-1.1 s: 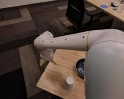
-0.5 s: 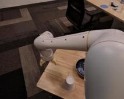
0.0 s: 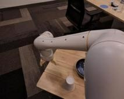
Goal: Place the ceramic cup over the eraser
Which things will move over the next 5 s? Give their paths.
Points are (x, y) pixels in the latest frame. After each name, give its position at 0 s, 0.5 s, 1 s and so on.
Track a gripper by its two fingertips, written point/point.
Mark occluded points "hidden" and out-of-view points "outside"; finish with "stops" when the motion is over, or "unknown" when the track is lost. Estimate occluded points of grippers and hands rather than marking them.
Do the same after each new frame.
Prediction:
white cup: (70, 83) (70, 83) (70, 83) (70, 83) (70, 83) (70, 83) (70, 83) (70, 83) (70, 83) (70, 84) (73, 77)
robot's right gripper: (43, 65)/(55, 63) (43, 65)/(55, 63) (43, 65)/(55, 63) (43, 65)/(55, 63) (48, 65)/(60, 63) (57, 69)/(70, 67) (61, 74)/(74, 71) (64, 79)/(77, 75) (65, 83)/(77, 77) (68, 83)/(75, 81) (72, 75)/(73, 74)

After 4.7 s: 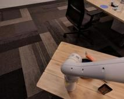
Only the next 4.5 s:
white cup: (70, 84) (74, 73) (91, 68) (103, 76) (102, 83) (106, 84) (108, 88) (107, 88) (106, 88) (104, 88)
robot's right gripper: (71, 82)/(72, 81) (75, 70)/(76, 69) (93, 64)/(94, 64) (105, 71)/(106, 71) (106, 77)/(107, 77) (111, 79)/(112, 79) (113, 83)/(115, 83) (106, 82)/(107, 82) (108, 87)/(109, 86) (103, 87)/(114, 86)

